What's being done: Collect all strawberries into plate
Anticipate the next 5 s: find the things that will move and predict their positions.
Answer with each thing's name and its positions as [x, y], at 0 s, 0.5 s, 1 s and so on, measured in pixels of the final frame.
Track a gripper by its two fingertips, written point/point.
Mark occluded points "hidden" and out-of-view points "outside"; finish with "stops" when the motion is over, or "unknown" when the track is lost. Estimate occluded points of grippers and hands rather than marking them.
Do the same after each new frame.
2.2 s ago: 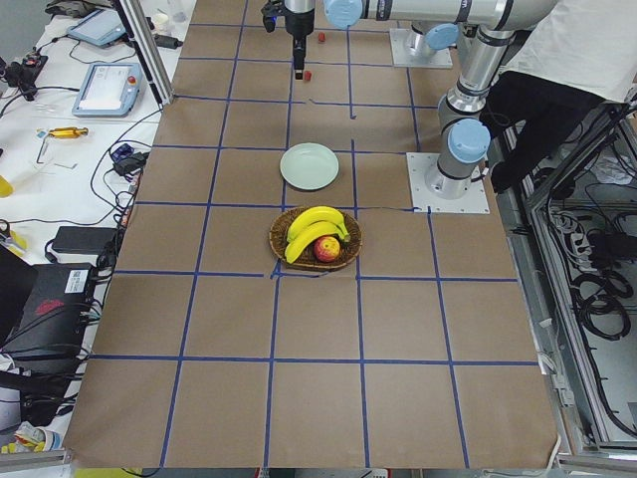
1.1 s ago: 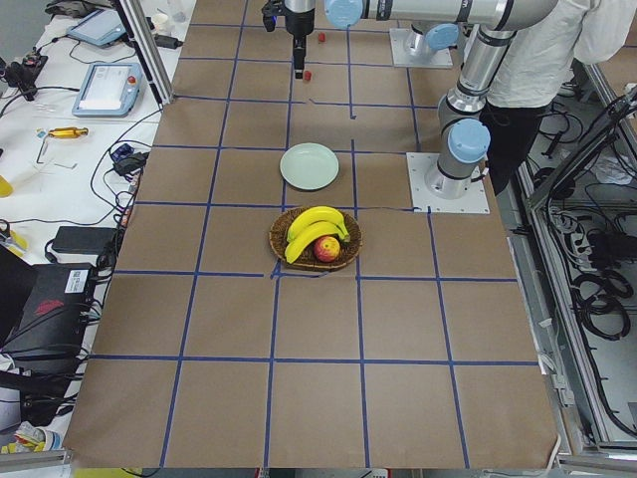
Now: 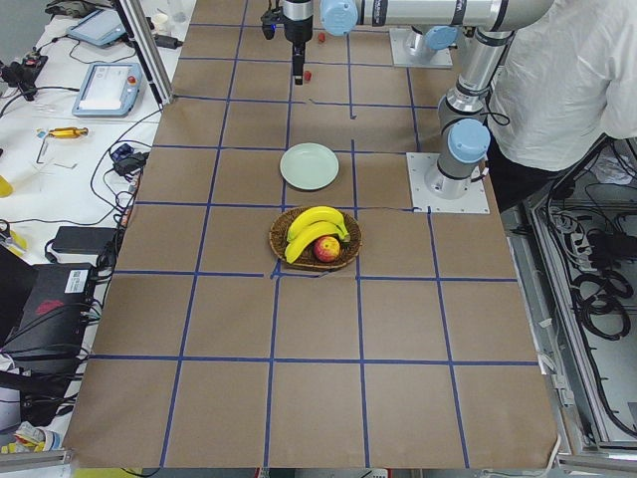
robot's right gripper: [296, 2]/outside [299, 4]/outside [310, 16]/[309, 4] [324, 39]/[320, 28] [329, 43]/[325, 32] [327, 40]/[326, 37] [326, 39]/[326, 38] [325, 40]/[324, 38] [323, 40]/[321, 36] [321, 41]/[319, 35] [316, 38]/[316, 35]

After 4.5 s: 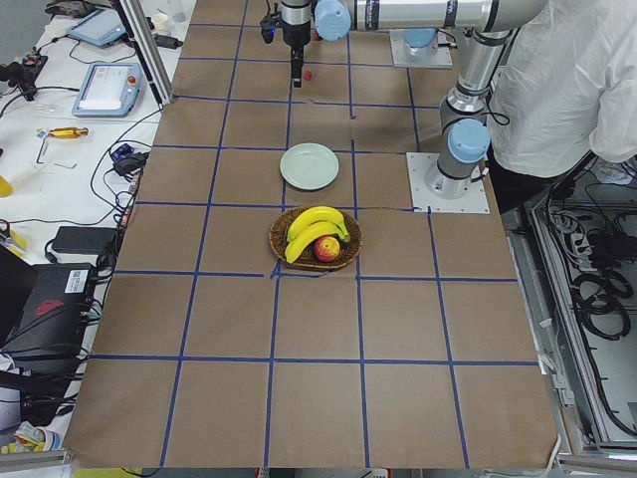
red strawberry: [318, 37] hidden hidden [313, 76] [313, 103] [313, 111] stops
robot's right gripper: [320, 41]/[319, 36] [315, 38]/[315, 34] [307, 52]/[307, 48] [314, 81]/[315, 76] [315, 108]/[316, 103] [308, 104]/[312, 91] [292, 69]/[297, 55] [297, 60]/[299, 46] [301, 63]/[302, 53] [299, 61]/[299, 55] [289, 55]/[290, 50]

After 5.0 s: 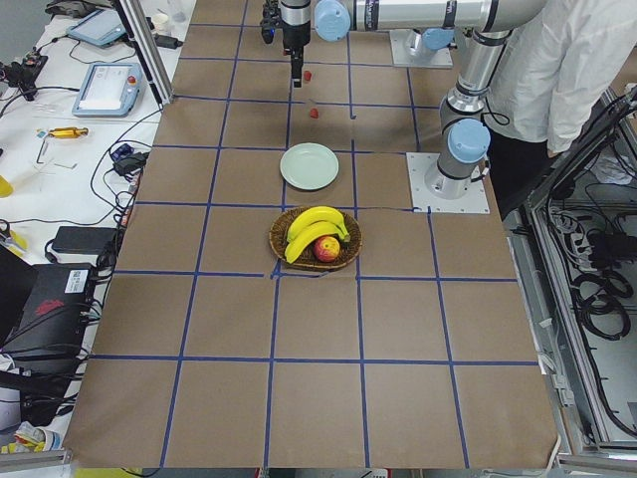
red strawberry: [307, 76] [307, 76] [307, 76] [307, 76] [307, 76] [306, 76] [305, 75] [303, 75] [304, 81] [306, 92] [319, 114]
robot's right gripper: [290, 55]/[291, 50] [298, 76]/[300, 72] [318, 102]/[320, 97] [314, 107]/[319, 97] [298, 89]/[304, 75] [297, 81]/[302, 66] [303, 82]/[305, 73] [303, 80]/[304, 75] [293, 82]/[295, 78] [313, 110]/[316, 107] [317, 122]/[320, 117]

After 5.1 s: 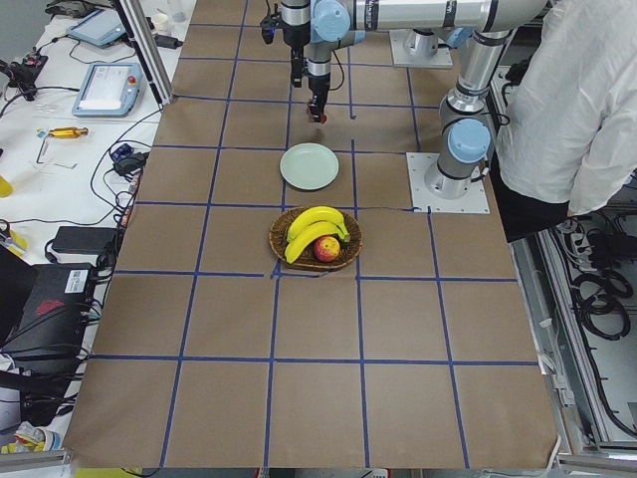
robot's left gripper: [298, 88]/[299, 70] [298, 88]/[299, 70] [298, 87]/[299, 70] [299, 89]/[300, 71] [302, 92]/[301, 75] [312, 103]/[312, 87] [321, 125]/[323, 109] [320, 133]/[323, 117] [321, 137]/[323, 124] [321, 133]/[322, 127] [310, 133]/[312, 128]
robot's right gripper: [316, 121]/[320, 115] [301, 94]/[308, 81] [303, 41]/[307, 28] outside outside outside outside stops

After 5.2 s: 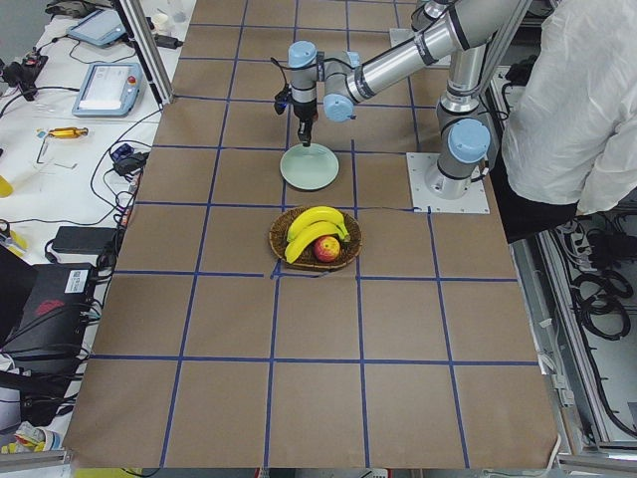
robot's left gripper: [307, 144]/[308, 138] [313, 152]/[315, 139] [312, 123]/[313, 106] [315, 120]/[315, 104] [315, 123]/[316, 109] [314, 123]/[315, 111] [311, 118]/[311, 112] [301, 137]/[302, 131] [305, 168]/[307, 161] [302, 149]/[304, 132] [307, 109]/[304, 92]

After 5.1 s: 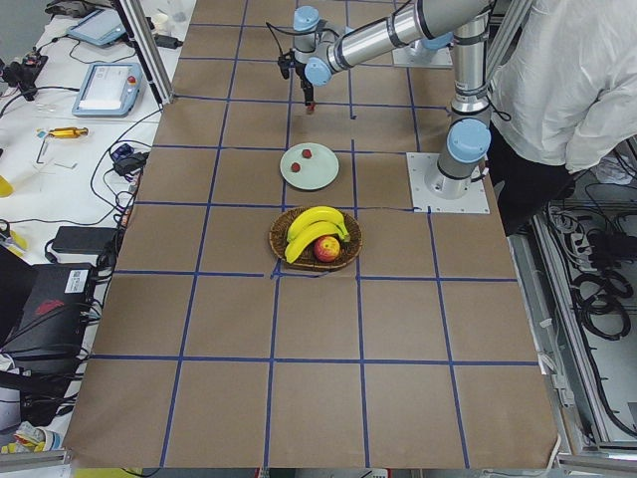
red strawberry: [311, 105] [311, 105] [310, 111] [307, 129] [305, 146] [310, 157] [321, 164] [327, 168] stops
robot's left gripper: [307, 107]/[304, 91] [312, 111]/[308, 96] [310, 111]/[308, 104] [299, 114]/[298, 108] [293, 144]/[294, 137] [310, 164]/[311, 158] [291, 132]/[293, 114] [280, 84]/[284, 65] [280, 75]/[284, 56] [288, 75]/[291, 56] [290, 77]/[292, 58]

